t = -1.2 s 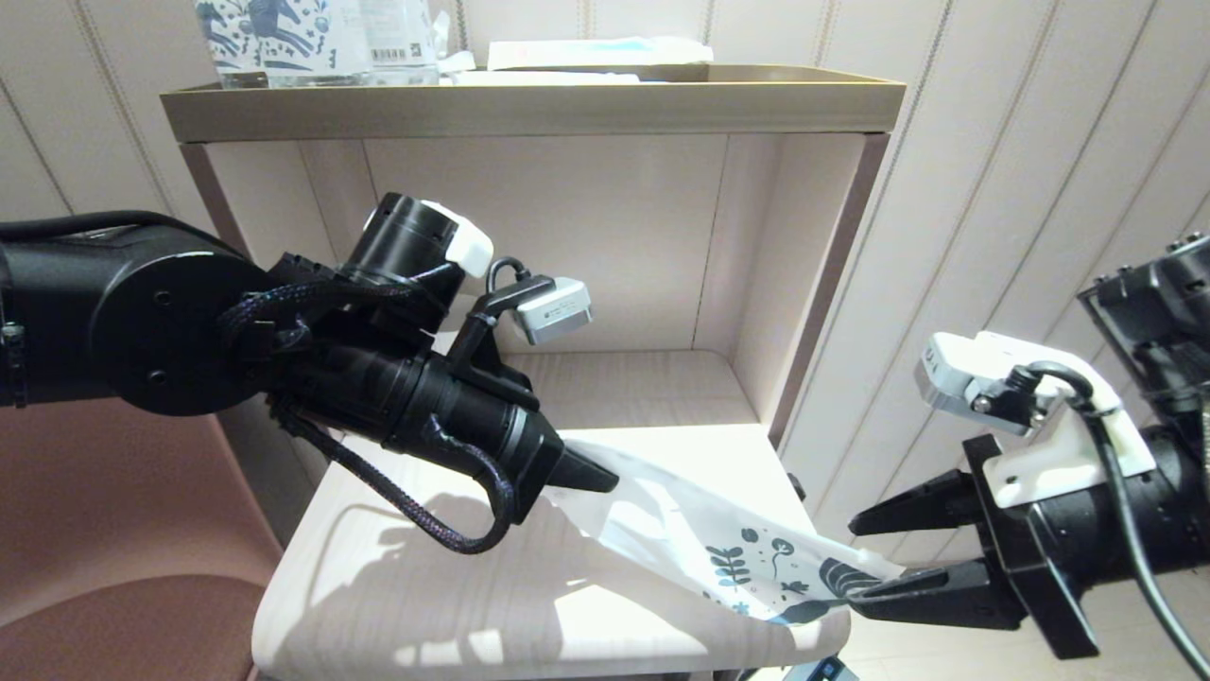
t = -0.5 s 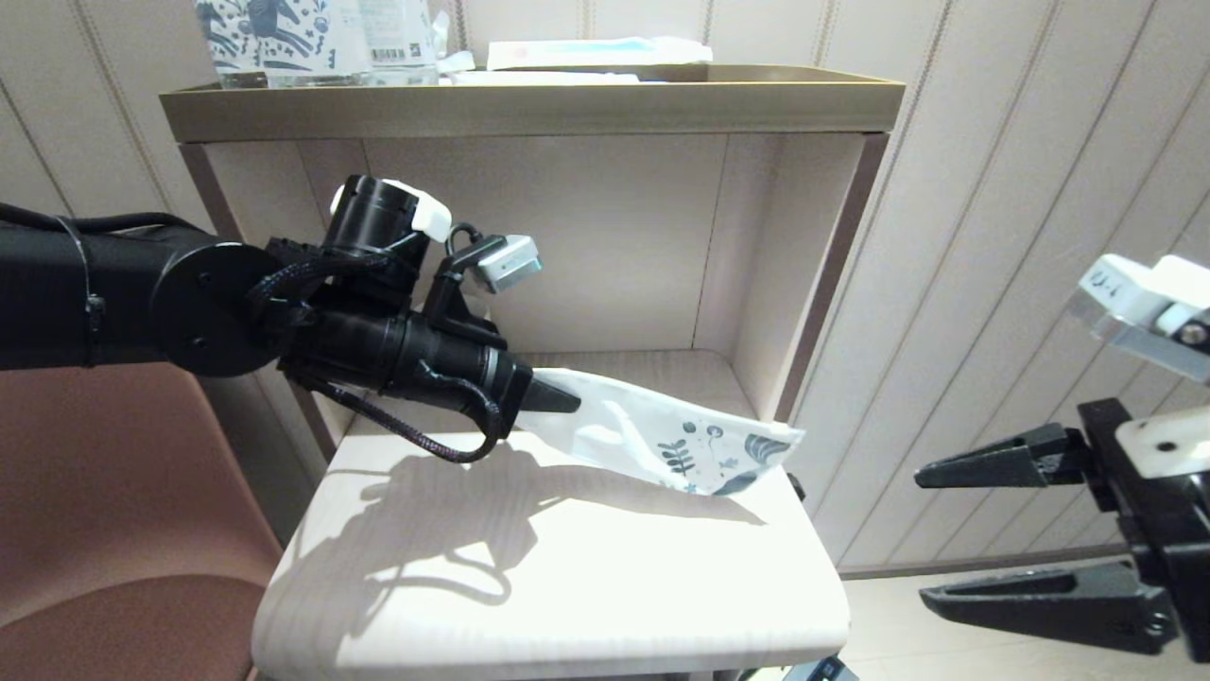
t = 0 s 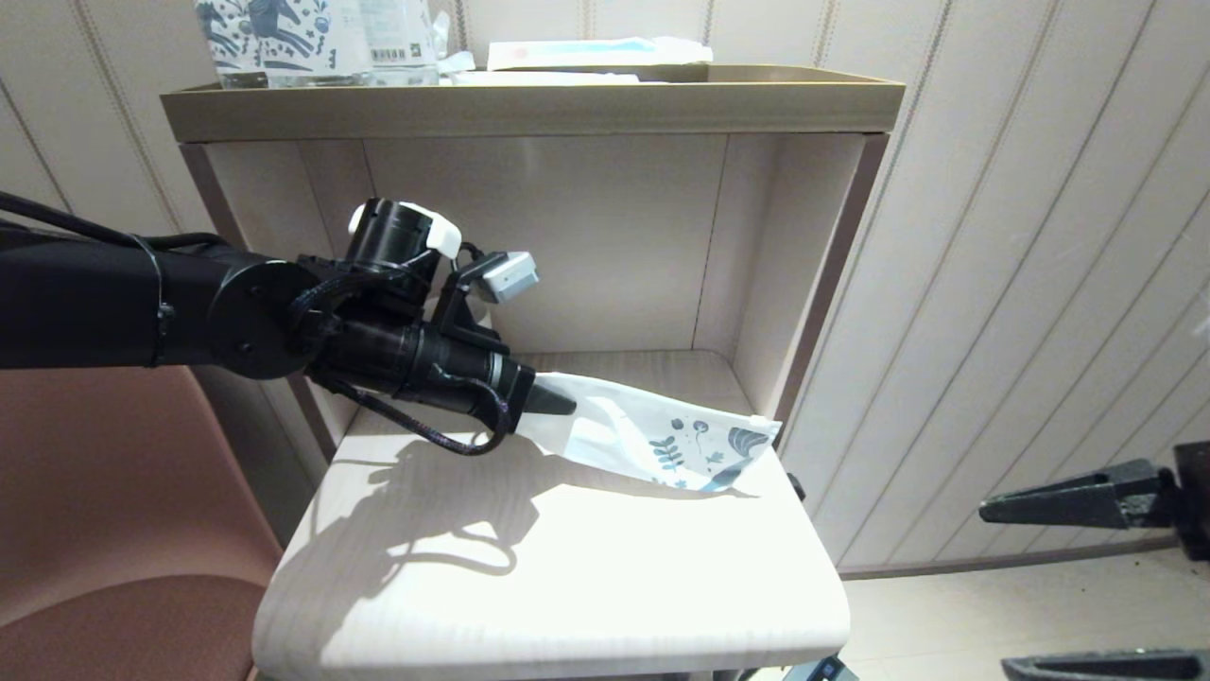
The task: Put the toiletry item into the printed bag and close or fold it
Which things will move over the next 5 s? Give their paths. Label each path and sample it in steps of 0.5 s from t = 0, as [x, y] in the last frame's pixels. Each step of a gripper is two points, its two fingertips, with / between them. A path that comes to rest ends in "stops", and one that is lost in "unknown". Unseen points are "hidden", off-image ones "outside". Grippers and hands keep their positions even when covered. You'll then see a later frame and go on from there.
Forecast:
robot's left gripper: [573, 404]/[574, 405] [567, 399]/[569, 400] [567, 400]/[569, 401] [567, 400]/[569, 401] [567, 397]/[571, 399] [533, 372]/[569, 389] [465, 361]/[487, 377] [285, 482]/[286, 484] outside outside outside
robot's right gripper: [1007, 677]/[979, 513] [1011, 679]/[981, 509] outside/[979, 515] [1001, 639]/[984, 541] [995, 583]/[994, 578] [997, 593]/[996, 587] [1034, 604]/[1032, 598] [1166, 640]/[1163, 634] outside outside outside

